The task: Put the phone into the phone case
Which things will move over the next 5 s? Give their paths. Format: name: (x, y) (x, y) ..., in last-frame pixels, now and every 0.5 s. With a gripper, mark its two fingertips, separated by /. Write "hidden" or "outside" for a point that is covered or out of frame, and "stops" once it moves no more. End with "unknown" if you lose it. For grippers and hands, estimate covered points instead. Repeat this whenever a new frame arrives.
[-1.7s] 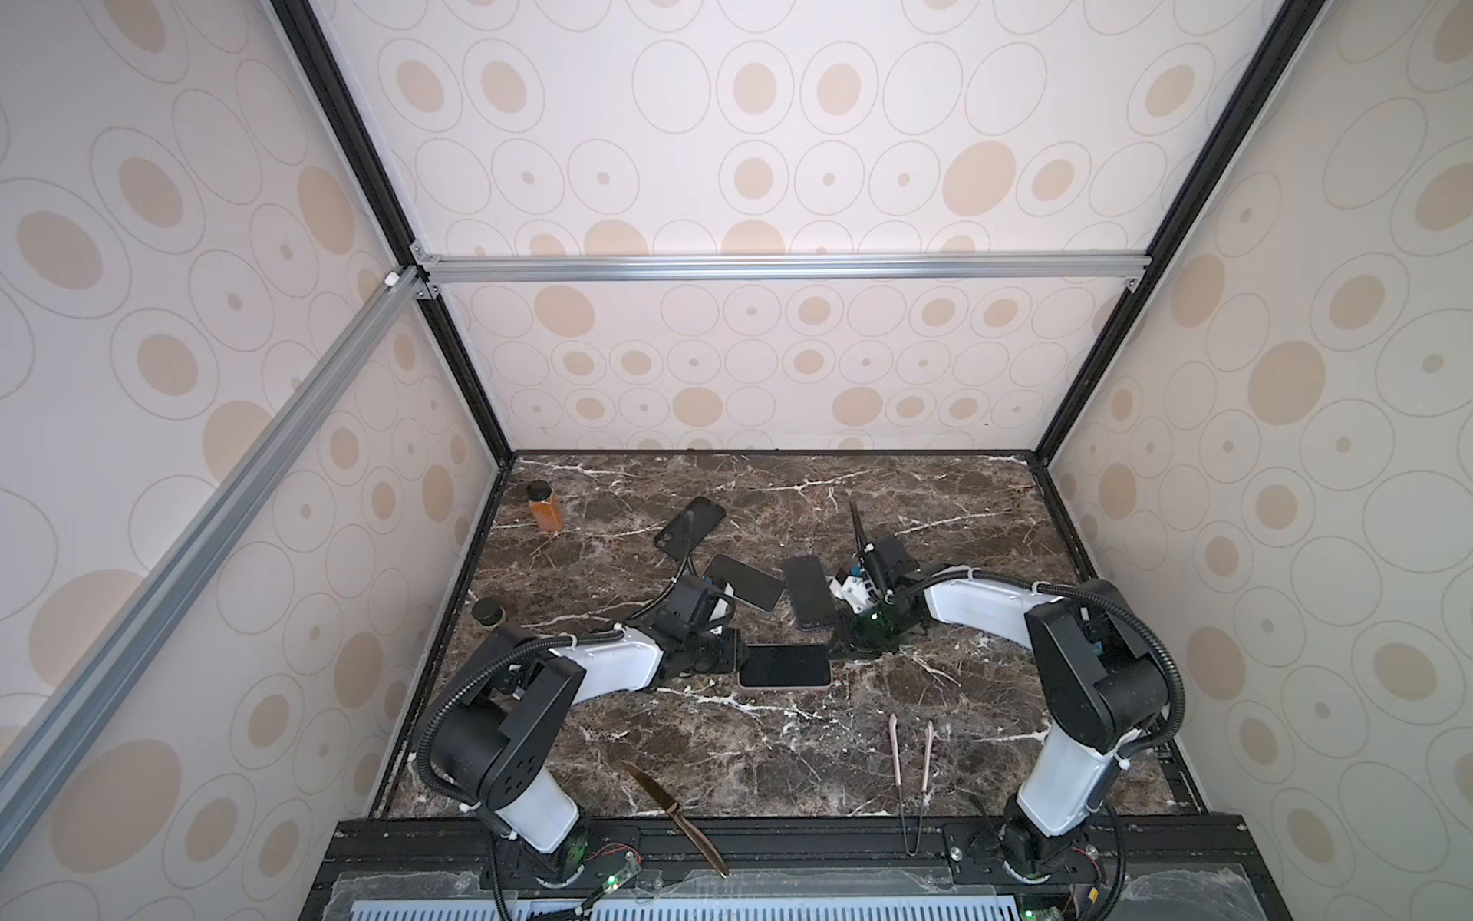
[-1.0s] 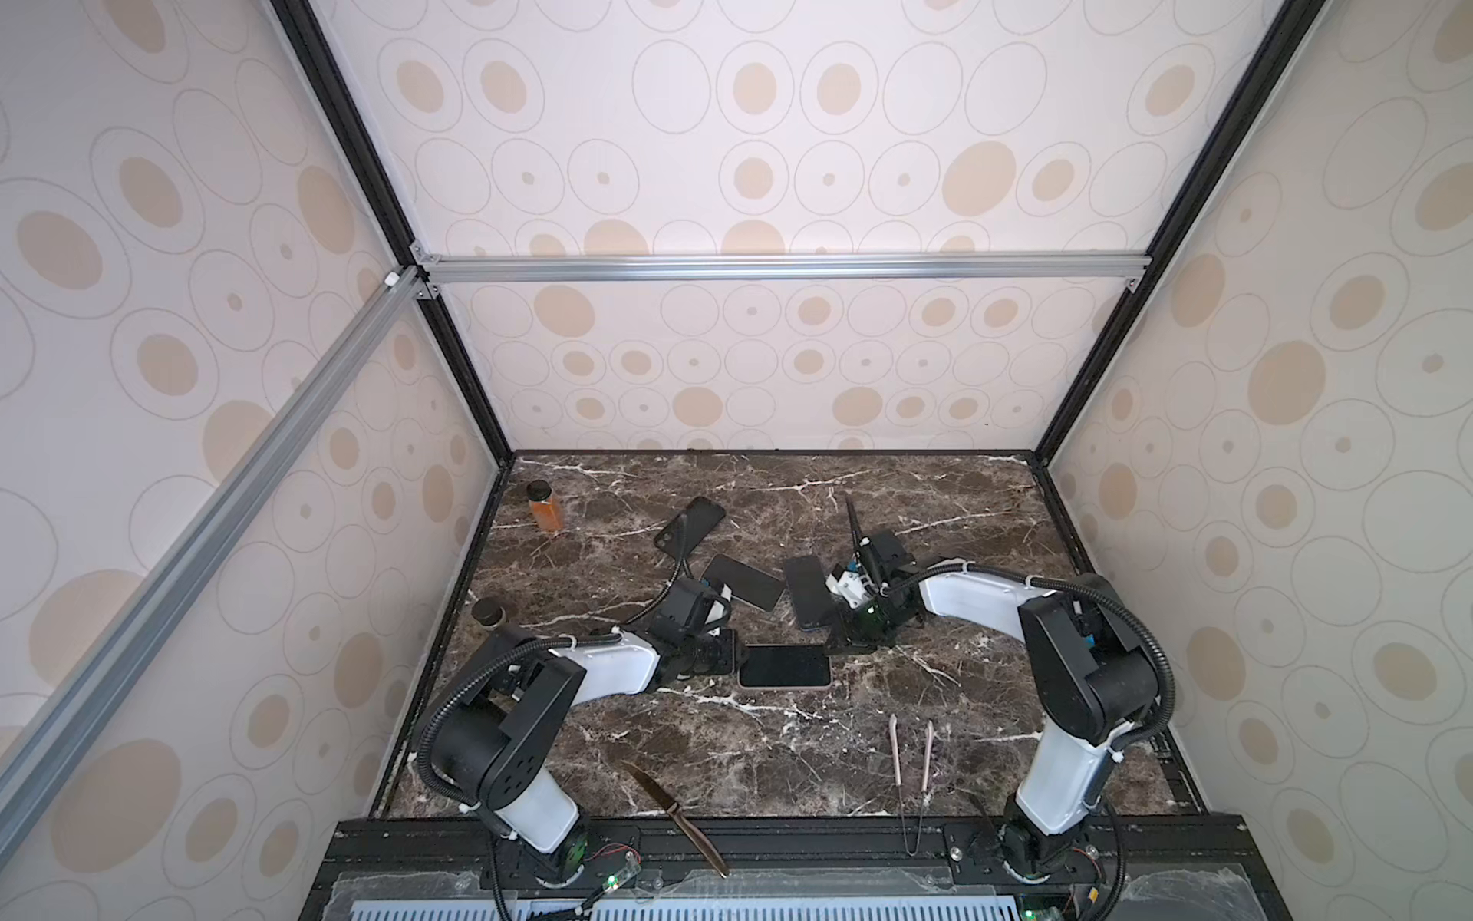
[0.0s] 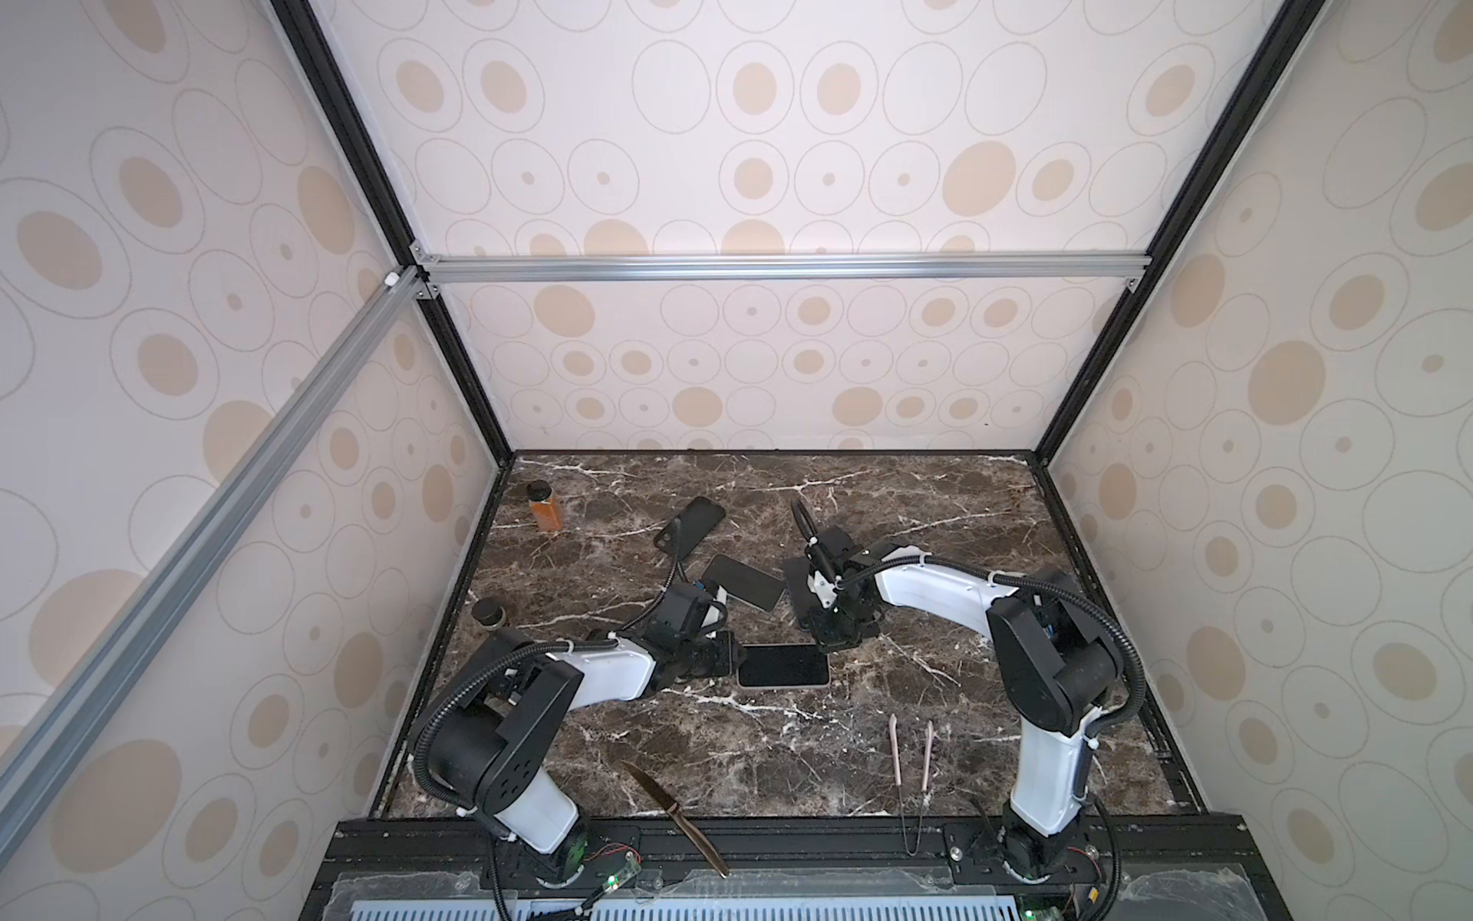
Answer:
black phone: (785, 665) (785, 665) (785, 665) (785, 665) (785, 665) (785, 665) (785, 665) (785, 665) (786, 664) (787, 661) (801, 617)
pink phone case: (785, 665) (785, 665) (785, 665) (785, 665) (785, 665) (785, 665) (785, 665) (785, 665) (786, 664) (787, 661) (801, 619)
left gripper: (739, 647)/(736, 675) (738, 647)/(735, 675) (736, 647)/(734, 675) (734, 640)/(732, 669) (718, 636)/(714, 670) (696, 634)/(695, 675) (680, 635)/(683, 678) stops
right gripper: (815, 635)/(824, 649) (811, 639)/(821, 653) (808, 642)/(817, 656) (806, 649)/(816, 661) (792, 655)/(811, 671) (788, 655)/(805, 679) (794, 650)/(802, 684) (796, 646)/(798, 685) (797, 644)/(795, 682) (799, 642)/(792, 679) (815, 603)/(794, 633)

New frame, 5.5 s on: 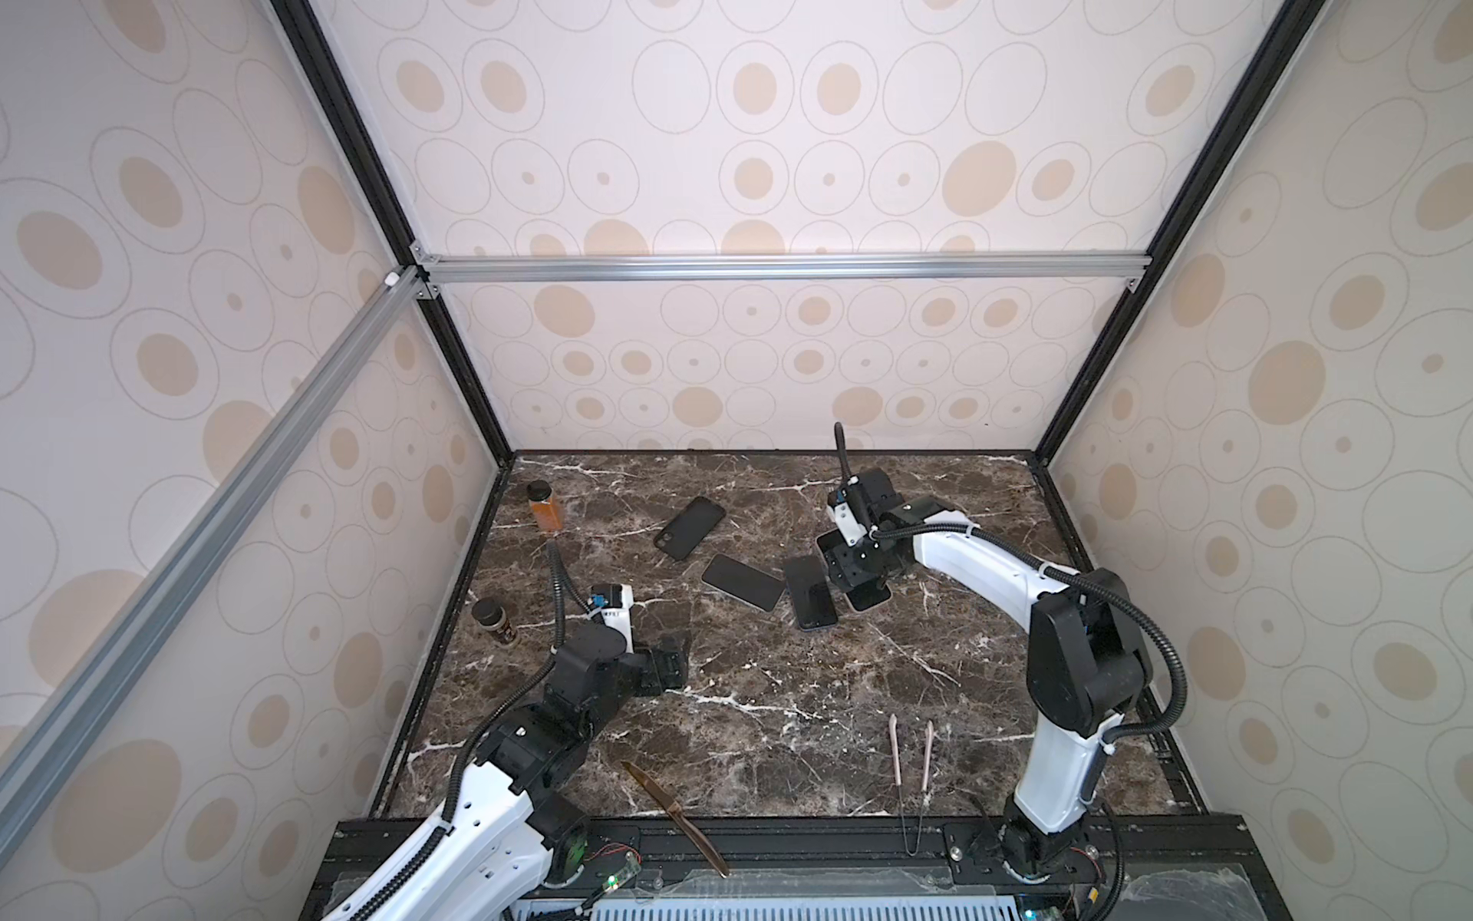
black phone: (854, 569) (875, 548) (895, 541) stops
pink phone case: (854, 571) (875, 550) (895, 541) stops
left gripper: (681, 635)/(686, 682) (679, 635)/(684, 682) (670, 631)/(677, 677) (667, 633)/(674, 679) (669, 633)/(676, 679) (668, 635)/(675, 679) (665, 633)/(665, 679) (659, 631)/(655, 682) (655, 633)/(649, 684) stops
right gripper: (870, 560)/(840, 580) (893, 541)/(858, 550) (914, 532)/(875, 536) (916, 532)/(877, 536) (923, 534)/(875, 536) (936, 531)/(879, 531) (952, 541)/(899, 534) (926, 580)/(886, 568) (897, 623)/(863, 603) (900, 649)/(868, 619) (900, 649)/(868, 619)

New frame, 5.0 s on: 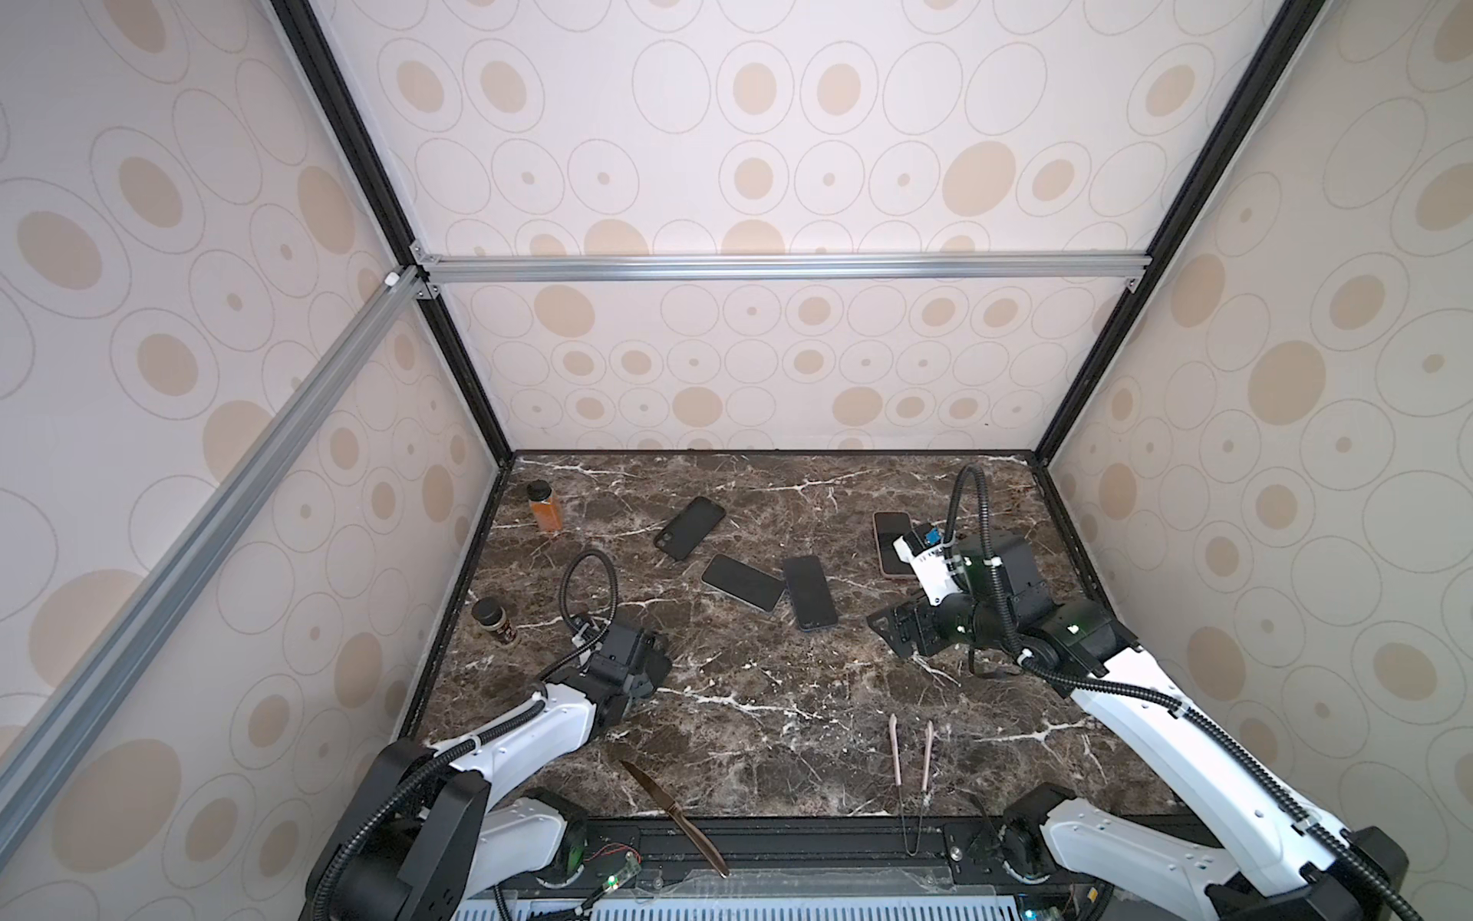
black phone case: (626, 659) (661, 654) (699, 640) (735, 638) (754, 663) (767, 681) stops
left gripper: (651, 642)/(638, 686) (653, 639)/(655, 675) (678, 626)/(686, 657) (709, 623)/(716, 650) (735, 645)/(741, 667) (755, 658)/(758, 678) (765, 660)/(772, 677) (756, 655)/(776, 665) (743, 649)/(773, 648) (728, 639)/(752, 647) (709, 625)/(719, 655)
right gripper: (900, 649)/(868, 619) (900, 652)/(868, 622) (901, 653)/(870, 623) (902, 654)/(872, 625) (900, 663)/(873, 635) (901, 669)/(876, 641) (902, 670)/(877, 642) (900, 671)/(876, 644) (893, 664)/(872, 636) (875, 645)/(855, 618) (850, 623)/(831, 596)

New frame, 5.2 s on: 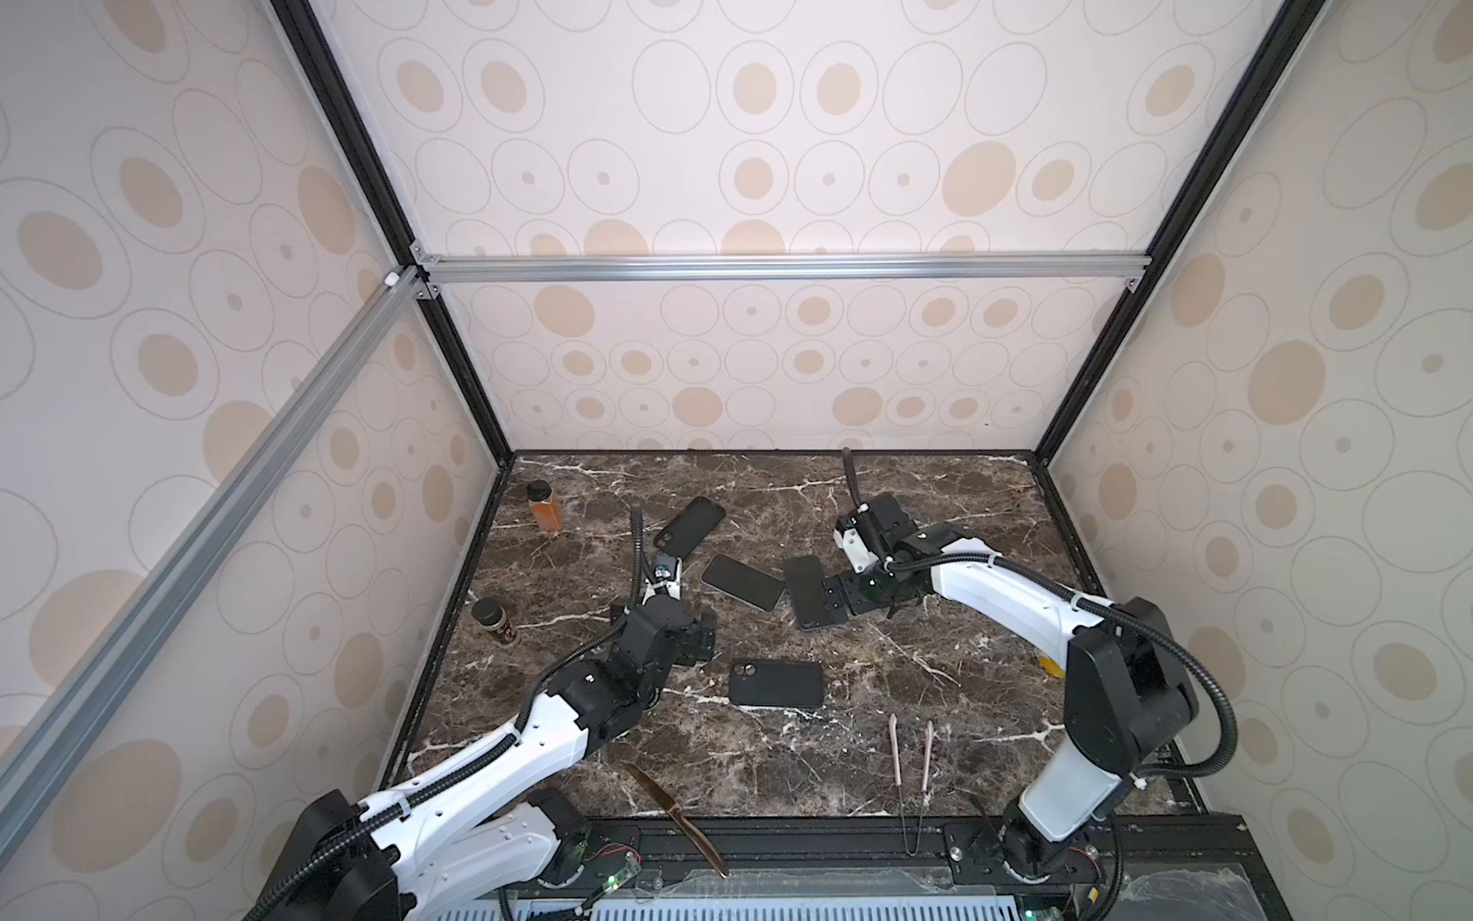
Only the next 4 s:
right gripper: (840, 615)/(822, 587) (838, 611)/(806, 595) (835, 604)/(792, 599) (837, 592)/(788, 595) (836, 586)/(787, 592) (835, 585)/(787, 592) (837, 586)/(790, 595) (841, 589)/(796, 599) (845, 589)/(804, 604)

